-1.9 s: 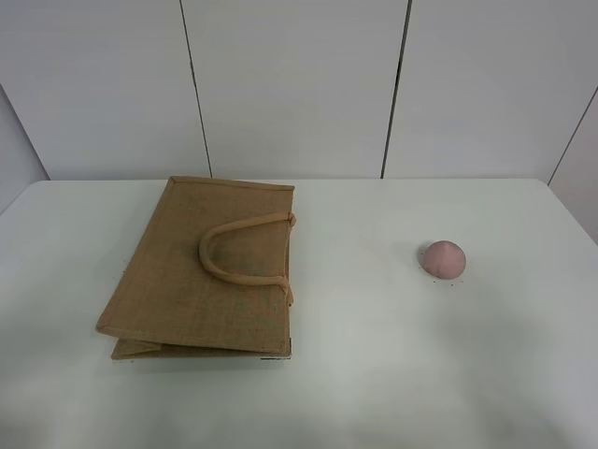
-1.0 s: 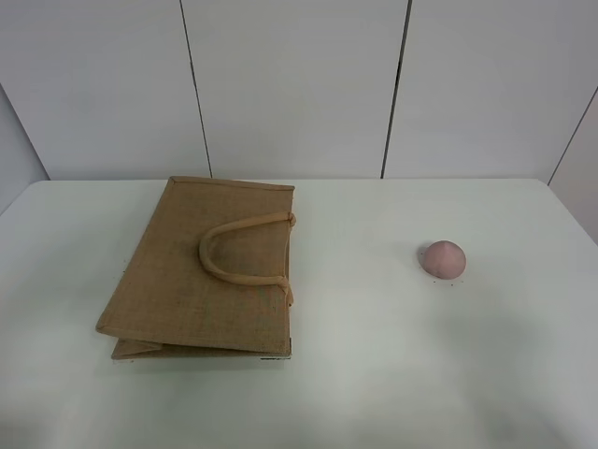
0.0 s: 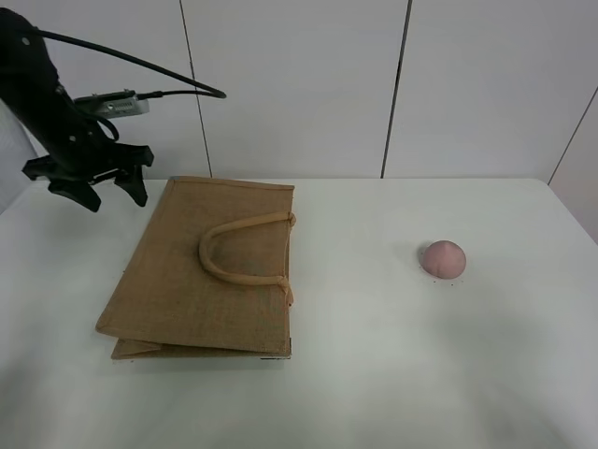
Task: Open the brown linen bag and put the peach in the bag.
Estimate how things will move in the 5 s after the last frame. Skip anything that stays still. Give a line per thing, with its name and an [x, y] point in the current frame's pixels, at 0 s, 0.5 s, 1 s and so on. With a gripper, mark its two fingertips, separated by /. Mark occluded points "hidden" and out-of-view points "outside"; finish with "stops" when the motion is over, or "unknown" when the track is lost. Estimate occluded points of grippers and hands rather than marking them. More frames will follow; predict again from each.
brown linen bag: [209, 268] [209, 268] [209, 268] [209, 271] [209, 271] [210, 263] [210, 254] [211, 244] stops
left gripper: [95, 210]/[143, 206] [180, 233]/[224, 229] [185, 257]/[227, 255] [188, 266]/[226, 266] [198, 263]/[212, 264] [186, 206]/[196, 208] [168, 139]/[180, 141] [151, 72]/[163, 75] [148, 59]/[160, 62] stops
right gripper: outside outside outside outside outside outside outside outside outside [465, 228]/[530, 226] [427, 250]/[483, 246]

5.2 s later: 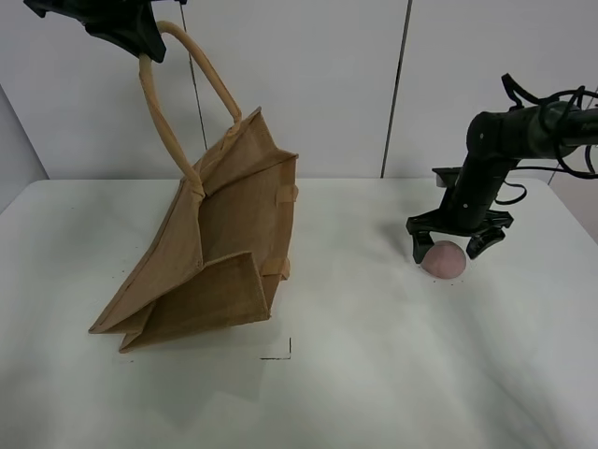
pink peach: [444, 259] [444, 258] [454, 225] [446, 167] [363, 172] [264, 193] [240, 208] [236, 216] [226, 215] [224, 240] [203, 249]
right gripper: [418, 263]/[471, 258] [423, 267]/[463, 261] [442, 229]/[461, 223] [436, 171]/[451, 165] [352, 177]/[363, 170] [254, 201]/[260, 192] [232, 214]/[235, 205] [227, 222]/[231, 212] [207, 218]/[220, 215] [212, 231]/[240, 220] [249, 219]/[295, 203]

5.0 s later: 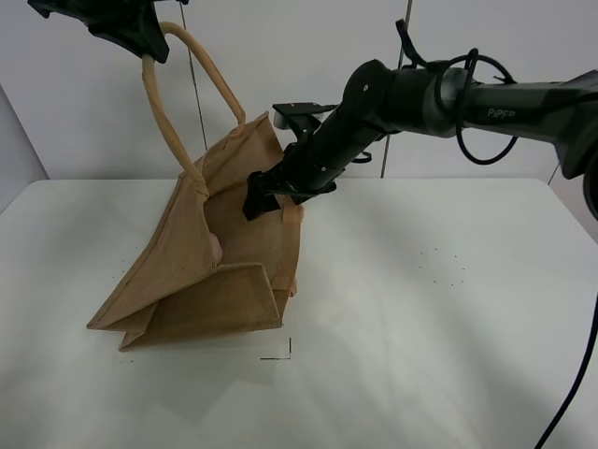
brown linen bag: [218, 246] [218, 246] [218, 246] [218, 246] [218, 246] [218, 246] [218, 246] [218, 246] [218, 251] [218, 262] [218, 266]
left gripper: [151, 60]/[163, 63] [151, 60]/[163, 63] [151, 60]/[163, 63] [151, 60]/[163, 63] [151, 60]/[163, 63] [151, 60]/[163, 63] [151, 60]/[163, 63] [151, 60]/[163, 63] [168, 95]/[180, 98] [202, 168]/[214, 171] [206, 212]/[238, 212]
right gripper: [249, 219]/[295, 203] [319, 230]/[371, 215] [394, 227]/[450, 220] [465, 224]/[525, 224] outside outside outside outside outside outside outside

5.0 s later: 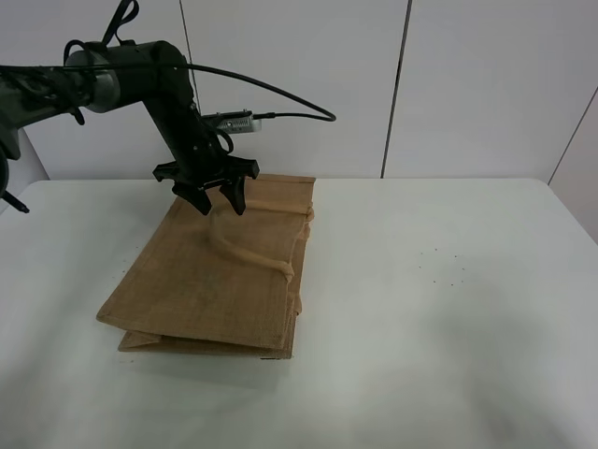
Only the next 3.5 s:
left gripper: [206, 214]/[240, 214] [171, 190]/[212, 194] [96, 187]/[139, 186] outside outside outside outside outside

